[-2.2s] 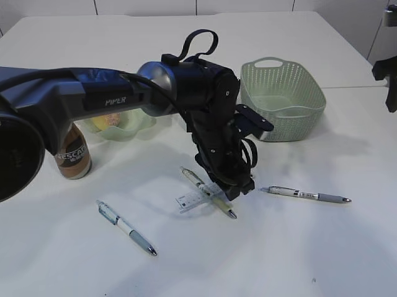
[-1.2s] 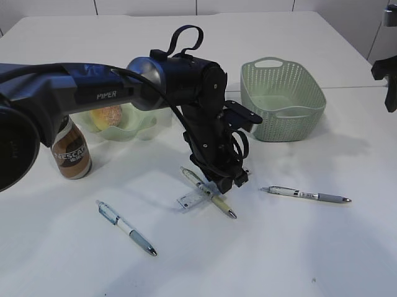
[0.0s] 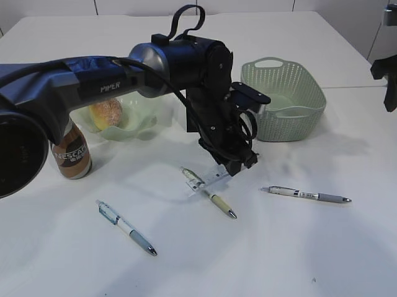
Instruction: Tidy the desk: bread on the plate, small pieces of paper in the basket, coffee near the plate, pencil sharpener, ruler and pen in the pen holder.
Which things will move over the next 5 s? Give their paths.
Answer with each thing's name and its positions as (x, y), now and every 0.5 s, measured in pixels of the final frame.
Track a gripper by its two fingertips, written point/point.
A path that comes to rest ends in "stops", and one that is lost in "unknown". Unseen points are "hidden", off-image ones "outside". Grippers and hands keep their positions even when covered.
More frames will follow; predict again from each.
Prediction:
clear plastic ruler: (224, 171) (227, 165) (232, 118) (249, 77) (251, 49) (251, 18) hidden hidden (219, 2) (217, 8) (215, 14)
robot's left gripper: (230, 161)/(240, 168) (230, 155)/(240, 163) (236, 107)/(247, 114) (252, 67)/(264, 72) (250, 28)/(263, 31) outside outside outside outside outside outside
robot's right gripper: (390, 105)/outside (390, 105)/outside (385, 105)/outside (380, 103)/outside (377, 100)/outside (375, 99)/outside (371, 98)/(394, 99) stops

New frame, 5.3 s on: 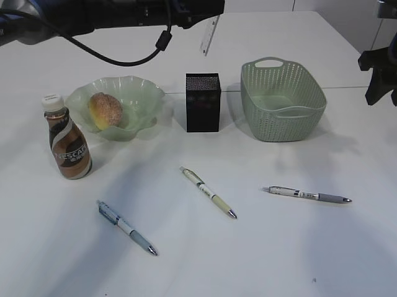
clear plastic ruler: (214, 19) (210, 31) (210, 37) (211, 45) (208, 52) (206, 52) (208, 70) (212, 94) stops
robot's left gripper: outside/(222, 0) (211, 12)/(217, 16) (209, 21)/(215, 25) (210, 36)/(215, 41) (206, 45)/(212, 49) (202, 44)/(209, 48) (202, 44)/(209, 48) (205, 45)/(213, 49) (194, 30)/(203, 35) (184, 6)/(193, 14) (156, 31)/(164, 36)

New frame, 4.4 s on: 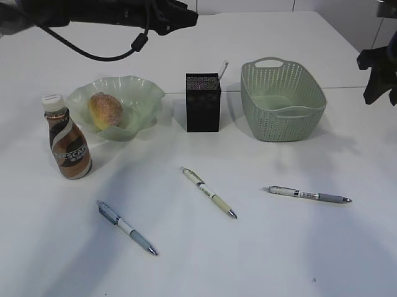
robot's left gripper: (188, 5)/(196, 12) (165, 30)/(171, 36) (114, 29)/(129, 30) outside (47, 23)/(70, 23) (4, 105)/(27, 109) outside outside outside outside outside
robot's right gripper: (369, 98)/(392, 98) (366, 97)/(388, 98) (359, 97)/(380, 97) (342, 95)/(362, 96) (311, 104)/(330, 102) (268, 124)/(285, 117) (241, 135)/(258, 124) (208, 152)/(225, 138) (166, 189)/(183, 171) (123, 195)/(141, 177) (108, 206)/(127, 190)

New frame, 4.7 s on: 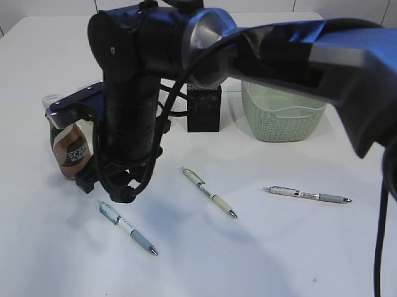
blue and white pen: (127, 228) (127, 228) (127, 228) (127, 228) (128, 228) (128, 227) (115, 203) (107, 153) (106, 96) (134, 45) (196, 12)
robot's right gripper: (113, 197)/(132, 181) (107, 211)/(125, 195) (95, 217)/(114, 200) (101, 229)/(118, 211) (100, 229)/(117, 213) (107, 225)/(114, 218) (96, 201)/(103, 195) (79, 143)/(86, 137) (72, 73)/(80, 69) outside outside

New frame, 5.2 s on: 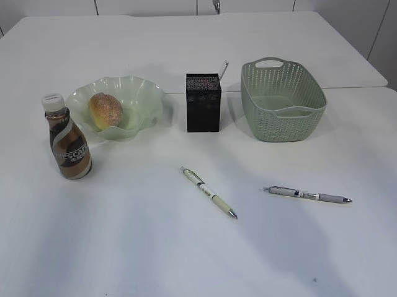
blue and white pen: (215, 1) (202, 5) (199, 24) (207, 3) (222, 1) hidden hidden (238, 1) (230, 6) (222, 14) (218, 23)
robot's right gripper: outside outside (191, 4)/(197, 3) outside outside outside outside outside outside outside outside

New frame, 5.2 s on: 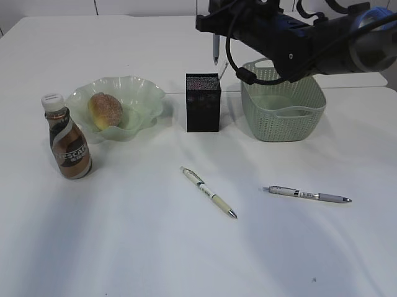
blue and white pen: (216, 28) (213, 31) (210, 38) (207, 37) (201, 38) (200, 49) (199, 58) (198, 64) (197, 67) (199, 76) (203, 87)
robot's right gripper: (214, 6)/(221, 5) (213, 10)/(219, 9) (209, 26)/(216, 25) (207, 21)/(214, 20) (199, 29)/(205, 28) (198, 42)/(204, 41) (197, 48)/(203, 48) (196, 55)/(202, 54) (195, 58)/(201, 57) (192, 61)/(204, 59) (188, 46)/(205, 43)

